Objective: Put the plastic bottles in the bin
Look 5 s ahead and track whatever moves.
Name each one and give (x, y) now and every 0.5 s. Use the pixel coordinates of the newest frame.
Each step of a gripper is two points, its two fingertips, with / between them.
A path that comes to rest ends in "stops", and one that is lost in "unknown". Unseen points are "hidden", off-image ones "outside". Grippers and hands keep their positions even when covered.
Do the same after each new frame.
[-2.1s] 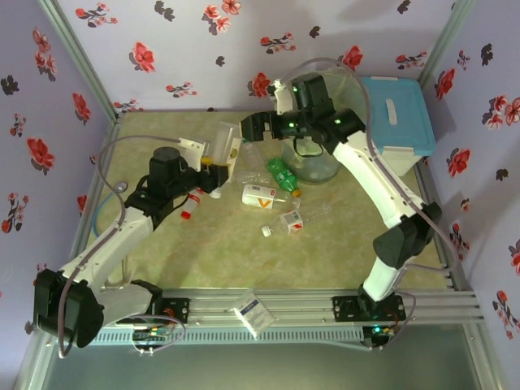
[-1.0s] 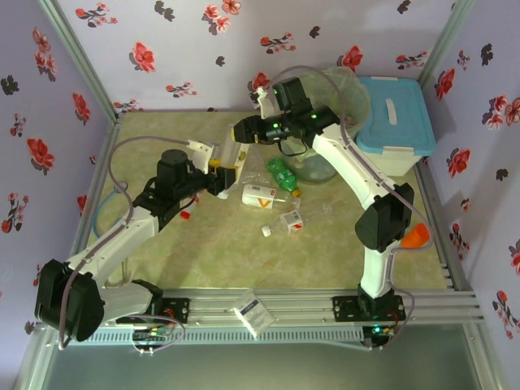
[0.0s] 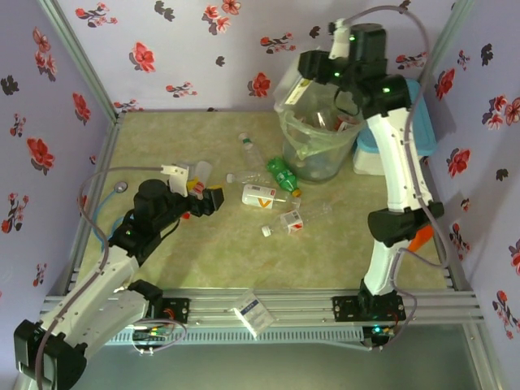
clear bottle with cream label: (294, 82) (325, 99) (336, 111) (331, 121) (327, 129) (318, 130) (310, 132) (308, 132) (308, 131) (308, 129) (311, 128)
green soda bottle: (284, 175) (284, 175) (284, 175) (284, 175) (282, 176) (277, 180) (272, 183) stops
bottle with white and orange label: (268, 197) (268, 197) (268, 197) (268, 197) (268, 198) (268, 203) (268, 208) stops
bin with green liner: (320, 124) (320, 124) (320, 124) (321, 125) (320, 126) (312, 128) (305, 130) stops
robot's left gripper: (199, 179)/(222, 186) (197, 182)/(221, 188) (199, 184)/(223, 190) (200, 185)/(223, 190) (200, 185)/(224, 190) (200, 185)/(223, 190) (197, 184)/(221, 189) (197, 186)/(221, 191) (197, 186)/(221, 191) (178, 186)/(206, 185) (173, 196)/(201, 193)
robot's right gripper: (302, 61)/(318, 62) (340, 69)/(358, 70) (338, 93)/(355, 93) (322, 116)/(337, 116) (317, 120)/(332, 119) (308, 123)/(323, 122) (299, 126)/(317, 125) (309, 101)/(326, 100) (305, 115)/(312, 115) (301, 104)/(321, 103) (314, 117)/(339, 115)

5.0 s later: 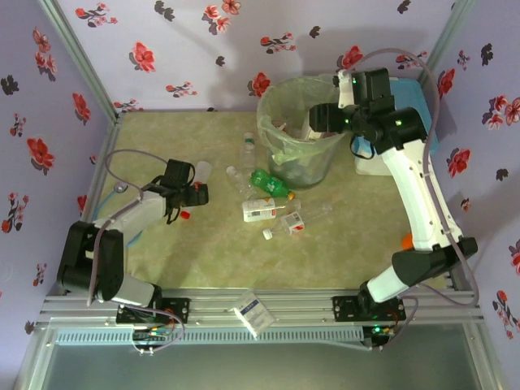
bottle with red cap: (196, 188) (196, 188) (212, 181) (228, 173) (245, 166) (256, 143) (268, 121) (298, 93) (308, 87) (310, 99) (310, 117)
robot's left gripper: (173, 196)/(201, 193) (186, 192)/(202, 191) (187, 187)/(200, 186) (213, 164)/(226, 165) (240, 171)/(250, 174) (240, 168)/(251, 171) (218, 166)/(238, 172) (206, 179)/(229, 182) (204, 180)/(227, 183) (205, 189)/(229, 189) (207, 187)/(231, 187)
robot's right gripper: (314, 116)/(338, 114) (317, 132)/(341, 131) (313, 131)/(336, 130) (257, 140)/(279, 135) (240, 137)/(259, 135) (243, 138)/(252, 137) (257, 111)/(267, 110) (314, 59)/(327, 61) (318, 64)/(328, 68) (318, 69)/(335, 78) (329, 90)/(343, 94)

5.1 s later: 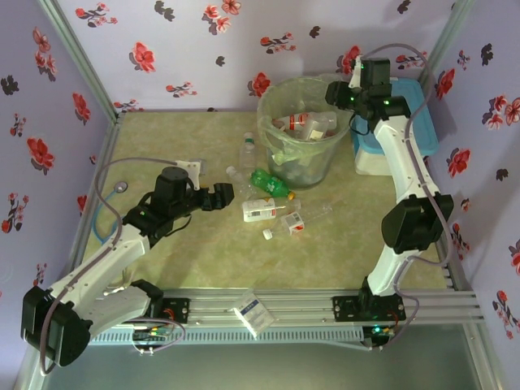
small unlabelled clear bottle: (241, 184) (241, 184) (241, 184) (237, 179) (229, 171) (222, 162) (218, 155) (217, 159) (222, 151) (241, 125) (259, 99)
robot's left gripper: (207, 187)/(231, 187) (218, 187)/(243, 190) (225, 186)/(249, 186) (233, 193)/(251, 181) (241, 196)/(253, 186) (230, 181)/(240, 173) (218, 173)/(230, 172) (216, 177)/(228, 179) (218, 173)/(229, 175) (217, 171)/(229, 174) (213, 170)/(233, 175)
robot's right gripper: (331, 93)/(343, 96) (332, 90)/(352, 94) (332, 124)/(356, 128) (336, 132)/(360, 136) (337, 132)/(362, 136) (324, 116)/(348, 118) (247, 120)/(269, 117) (211, 146)/(231, 145) (209, 154)/(225, 154) (214, 152)/(223, 153) (228, 121)/(237, 122)

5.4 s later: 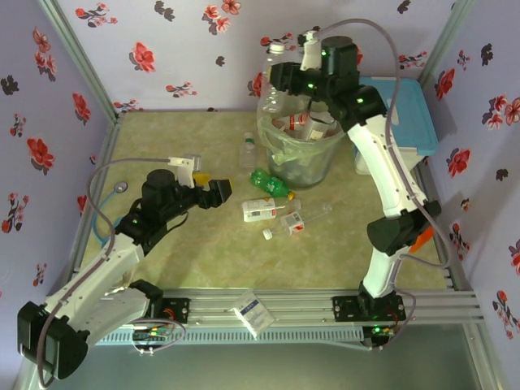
small unlabelled clear bottle: (274, 79) (340, 92) (351, 106) (341, 110) (326, 112) (313, 116) hidden hidden hidden hidden hidden
clear bottle with green neck band: (249, 154) (249, 154) (249, 154) (249, 154) (249, 154) (249, 154) (249, 154) (249, 154) (249, 154) (248, 154) (234, 145)
robot's left gripper: (210, 176)/(231, 180) (208, 184)/(230, 184) (205, 188)/(226, 184) (204, 190)/(225, 186) (205, 192)/(225, 186) (205, 191)/(225, 186) (208, 182)/(230, 175) (222, 165)/(246, 159) (234, 165)/(257, 161) (237, 167)/(253, 164) (226, 162)/(241, 159)
robot's right gripper: (271, 72)/(282, 72) (334, 85)/(347, 84) (348, 93)/(361, 90) (341, 88)/(353, 85) (322, 91)/(333, 87) (308, 103)/(333, 93) (319, 95)/(338, 92) (323, 106)/(353, 105) (325, 121)/(355, 121) (330, 127)/(360, 127) (328, 131)/(357, 131)

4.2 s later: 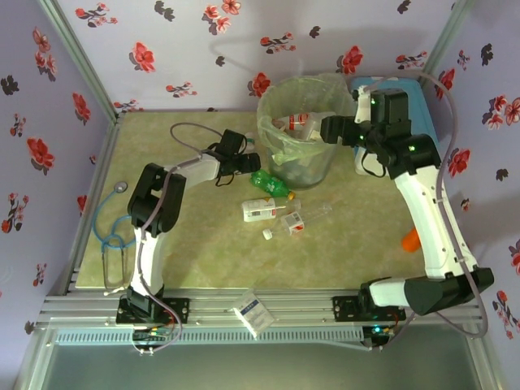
clear bottle with green neck band: (249, 154) (247, 154) (225, 138) (228, 145) (230, 147) (233, 143) (274, 111) (331, 78) (336, 101) (328, 106) (327, 106)
robot's left gripper: (235, 167)/(255, 164) (237, 167)/(252, 164) (217, 156)/(233, 153) (212, 159)/(227, 161) (220, 161)/(235, 165) (220, 158)/(237, 163) (213, 159)/(236, 166) (211, 168)/(234, 174) (211, 169)/(234, 173) (211, 171)/(234, 175) (212, 173)/(235, 177)
robot's right gripper: (327, 125)/(357, 125) (331, 131)/(361, 131) (314, 127)/(340, 126) (243, 114)/(266, 113) (221, 123)/(238, 124) (226, 121)/(235, 122) (262, 76)/(271, 77) (344, 48)/(359, 48) (330, 75)/(343, 72) (317, 93)/(340, 85) (319, 89)/(340, 82)

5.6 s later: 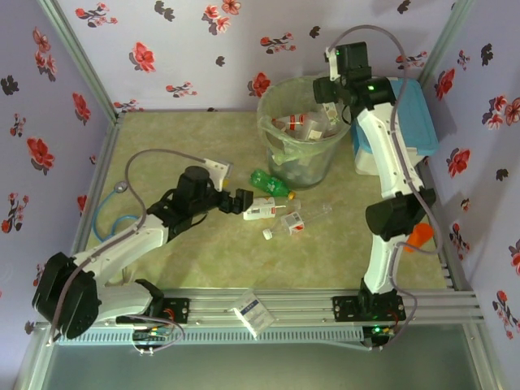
clear bottle with red and white label: (299, 220) (299, 220) (299, 220) (300, 221) (295, 213) (288, 202) (249, 176) (222, 156) (228, 148) (263, 101) (296, 56)
robot's left gripper: (227, 183)/(251, 192) (259, 207)/(279, 226) (280, 216)/(297, 233) (288, 217)/(302, 232) (291, 219)/(300, 230) (291, 206)/(302, 218) (236, 181)/(251, 188) (214, 166)/(231, 168) (222, 155)/(237, 156) (214, 153)/(242, 155) (211, 153)/(233, 150)
robot's right gripper: (321, 89)/(343, 84) (334, 115)/(364, 113) (344, 122)/(375, 122) (345, 123)/(375, 123) (348, 122)/(378, 122) (349, 122)/(379, 122) (295, 113)/(320, 107) (232, 135)/(252, 132) (220, 141)/(234, 140) (228, 121)/(240, 120) (295, 47)/(311, 48)

